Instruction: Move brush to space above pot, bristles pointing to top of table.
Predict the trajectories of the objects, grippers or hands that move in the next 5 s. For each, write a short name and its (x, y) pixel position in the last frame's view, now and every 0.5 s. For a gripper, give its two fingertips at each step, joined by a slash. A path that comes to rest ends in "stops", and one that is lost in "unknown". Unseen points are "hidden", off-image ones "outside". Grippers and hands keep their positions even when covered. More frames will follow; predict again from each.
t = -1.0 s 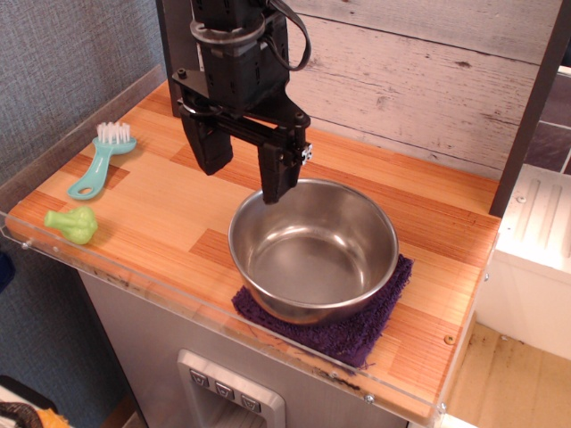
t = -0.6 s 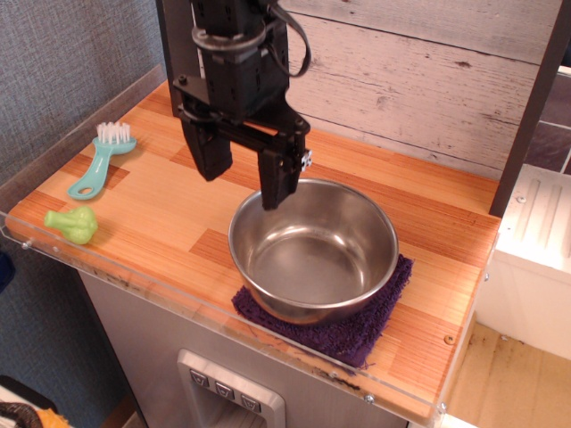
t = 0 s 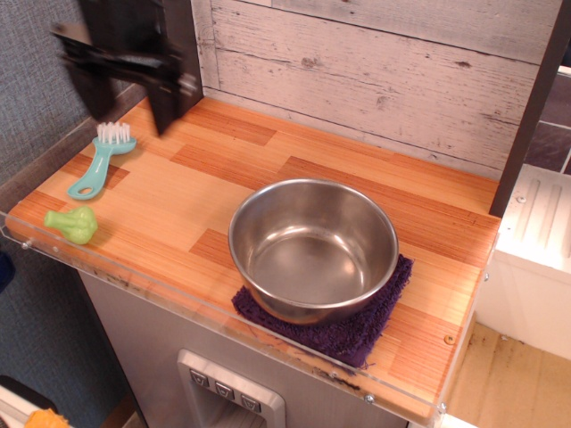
teal brush with white bristles: (103, 160) (103, 160) (103, 160) (103, 160) (105, 158) (117, 158) (124, 158) (184, 100) (291, 120) (324, 161) (344, 176)
black robot gripper: (101, 122)/(161, 135) (91, 133)/(151, 143) (86, 140)/(145, 152) (80, 156)/(138, 168) (88, 163)/(143, 176) (102, 166)/(138, 175) (110, 169)/(136, 175) (168, 109)/(197, 115) (276, 130)/(302, 136) (305, 170)/(335, 177) (314, 185)/(356, 193)

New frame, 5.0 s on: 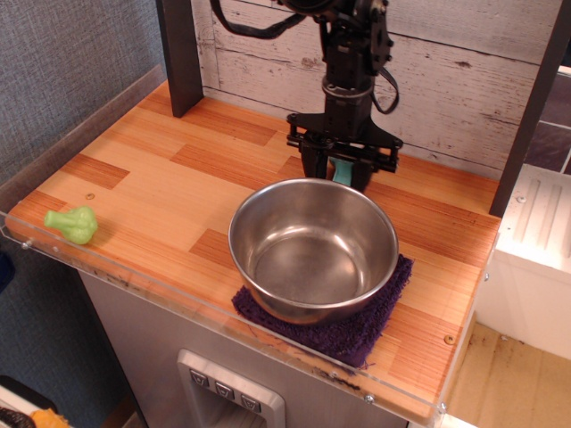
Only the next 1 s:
black robot gripper: (314, 185)/(356, 193) (295, 139)/(355, 157) (249, 111)/(312, 125)

